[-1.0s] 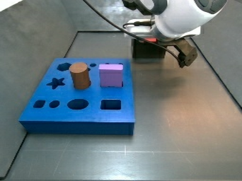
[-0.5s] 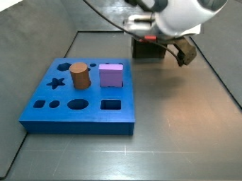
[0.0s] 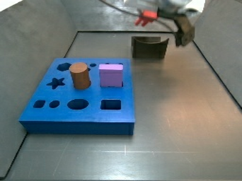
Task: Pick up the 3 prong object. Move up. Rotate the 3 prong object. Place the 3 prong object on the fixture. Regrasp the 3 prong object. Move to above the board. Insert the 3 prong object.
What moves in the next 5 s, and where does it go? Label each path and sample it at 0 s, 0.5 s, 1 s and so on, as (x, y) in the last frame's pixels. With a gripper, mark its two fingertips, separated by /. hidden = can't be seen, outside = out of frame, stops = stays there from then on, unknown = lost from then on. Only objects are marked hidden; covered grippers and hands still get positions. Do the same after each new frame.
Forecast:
red three-prong object: (147, 18) hidden hidden hidden hidden hidden (127, 0) (121, 1) (112, 3) (111, 5) (109, 8)
gripper: (152, 19)/(142, 17) outside outside outside outside outside outside outside outside outside (119, 2)/outside

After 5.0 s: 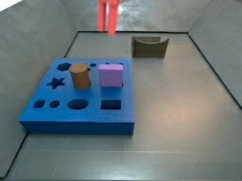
red three-prong object: (109, 8) (98, 22) (97, 28) (97, 34) (94, 39) (90, 42) (86, 45) (85, 47) (86, 48) (85, 50) (97, 49)
blue shape board: (83, 95) (83, 95) (83, 95) (83, 95) (83, 95) (83, 95) (83, 95) (83, 95) (82, 95) (82, 95) (88, 94)
brown cylinder: (80, 76) (80, 76) (80, 76) (80, 76) (80, 76) (80, 76) (80, 76) (80, 76) (80, 76) (80, 76) (87, 73)
purple block: (111, 76) (111, 76) (111, 76) (111, 76) (111, 76) (111, 76) (111, 76) (111, 76) (110, 75) (110, 75) (117, 75)
gripper: (119, 2)/outside (107, 20)/(95, 14) (100, 32)/(92, 26) (100, 41)/(94, 34) (97, 41)/(92, 35) (93, 46)/(88, 40) (87, 49)/(83, 42) (87, 51)/(83, 44) (87, 52)/(83, 45) (86, 53)/(83, 46) (96, 52)/(94, 45)

